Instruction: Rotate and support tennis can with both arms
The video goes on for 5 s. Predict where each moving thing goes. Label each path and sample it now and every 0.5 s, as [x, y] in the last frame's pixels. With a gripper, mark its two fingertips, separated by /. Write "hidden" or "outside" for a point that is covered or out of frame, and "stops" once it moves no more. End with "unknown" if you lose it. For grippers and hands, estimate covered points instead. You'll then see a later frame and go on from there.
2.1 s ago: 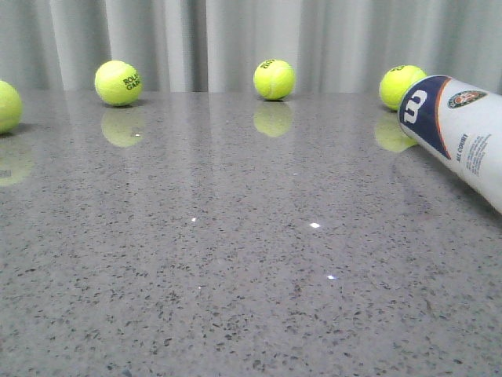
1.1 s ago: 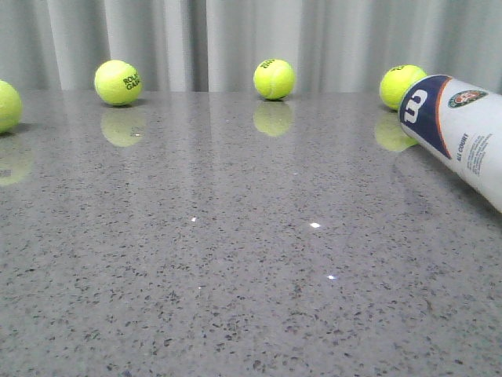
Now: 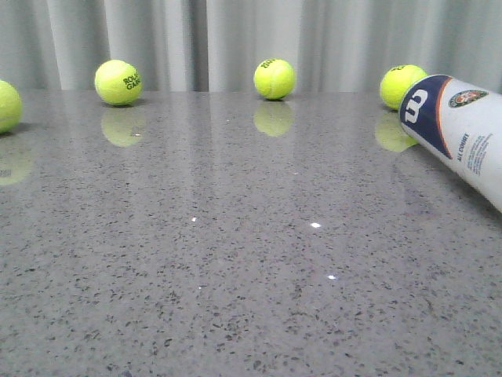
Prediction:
white and blue tennis can: [472, 137] [472, 137] [472, 136] [457, 121] [378, 70] [295, 106] [275, 128] [273, 129] [271, 134] stops
robot's right gripper: outside outside [499, 155]/outside [493, 147]/outside [385, 92]/[415, 92] [320, 150]/[314, 128] [313, 163]/[307, 141] [312, 166]/[305, 138] [312, 165]/[305, 136] [319, 74]/[322, 68] [385, 16]/[385, 16]

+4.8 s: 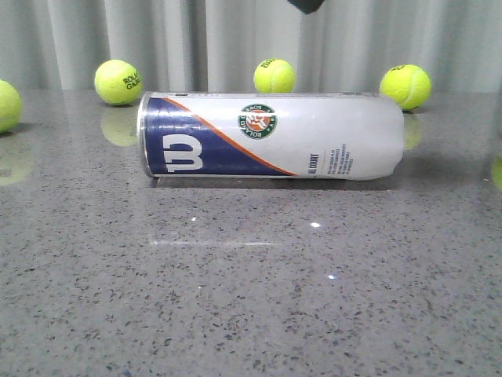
white and blue tennis can: [271, 135] [271, 135] [271, 135] [271, 135] [271, 135] [271, 135] [271, 135] [271, 135] [273, 135] [283, 129] [283, 107]
robot's left gripper: outside outside outside outside outside outside outside [103, 95]/[134, 52] [197, 132]/[225, 89] [232, 114]/[247, 84] [253, 69]/[254, 64]
robot's right gripper: [336, 33]/[336, 33] [469, 16]/[469, 16] outside outside outside outside outside outside stops

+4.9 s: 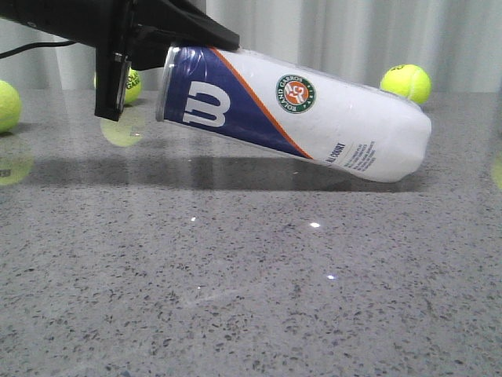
white and blue tennis can: [294, 113] [237, 83] [179, 53] [135, 33] [129, 49] [108, 50] [92, 49] [80, 53] [72, 55] stops
robot's left gripper: [252, 71]/[254, 67] outside outside outside outside outside outside outside outside outside outside

